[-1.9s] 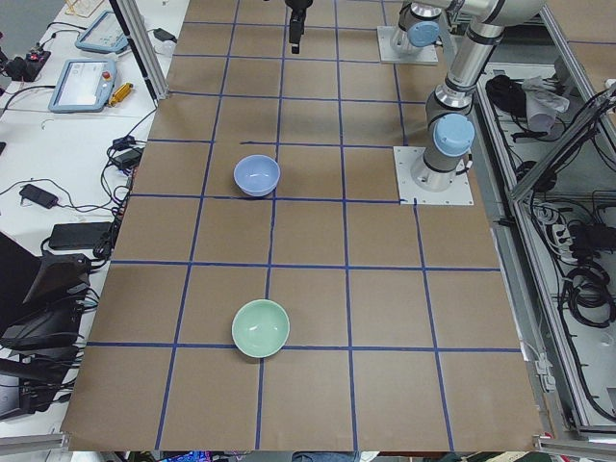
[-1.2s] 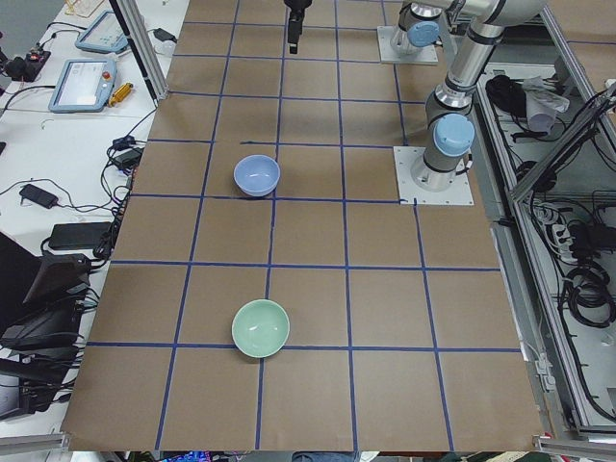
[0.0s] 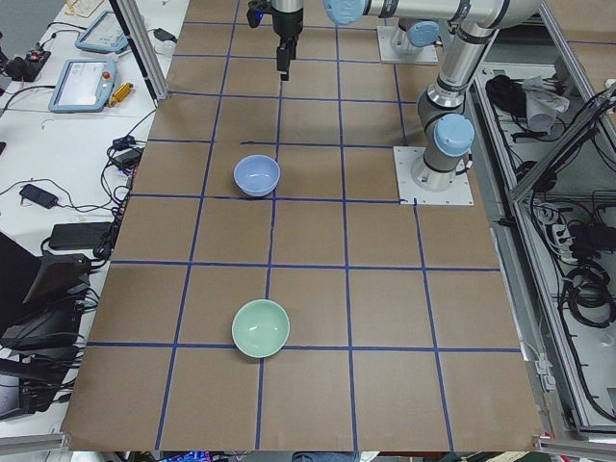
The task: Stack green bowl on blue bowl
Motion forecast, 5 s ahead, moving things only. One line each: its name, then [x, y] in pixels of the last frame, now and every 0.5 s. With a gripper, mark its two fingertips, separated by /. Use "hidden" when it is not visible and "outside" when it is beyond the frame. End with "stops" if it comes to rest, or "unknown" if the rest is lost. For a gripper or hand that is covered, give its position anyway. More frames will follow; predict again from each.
robot's left gripper: [285, 80]/[292, 61] [287, 120]/[297, 98] [293, 170]/[307, 146] [301, 232]/[321, 209] [291, 271]/[318, 253] [275, 300]/[307, 290] [265, 320]/[298, 316] [272, 329]/[304, 328] [279, 332]/[309, 332] [282, 329]/[310, 329] [286, 332]/[303, 332]

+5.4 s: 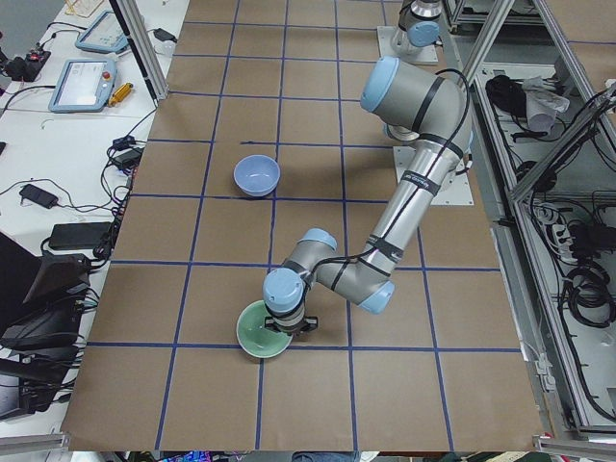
green bowl: [265, 329] [266, 330] [266, 330] [261, 321] [255, 308] [246, 279] [237, 221] [248, 193] [258, 166] [260, 162] [258, 167]
robot's left gripper: [290, 333]/[299, 333] [293, 333]/[295, 333] [293, 333]/[295, 333] [293, 332]/[295, 332] [286, 324]/[288, 324] [271, 276]/[272, 276] [266, 213]/[267, 213] [280, 174]/[282, 174] [285, 166]/[287, 166] [279, 166]/[280, 167] [278, 169]/[279, 170]

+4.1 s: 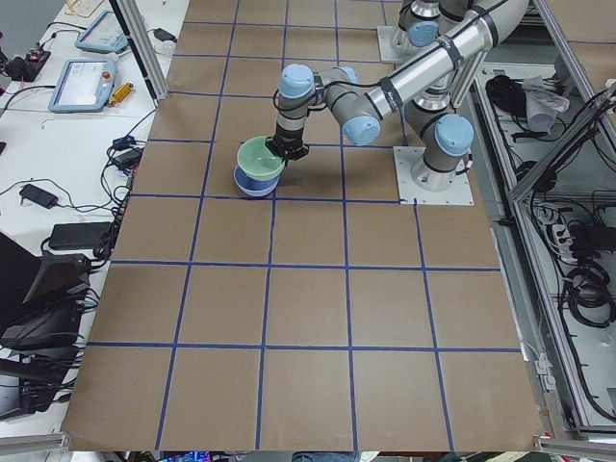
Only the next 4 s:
green bowl: [261, 159] [259, 164] [257, 169] stops
robot's left gripper: [284, 165]/[286, 165] [278, 167]/[280, 168] [278, 170]/[279, 170] [268, 168]/[287, 170] [257, 139]/[285, 139] [266, 99]/[293, 92] [275, 85]/[297, 73] [283, 82]/[296, 65] [294, 71]/[301, 54]

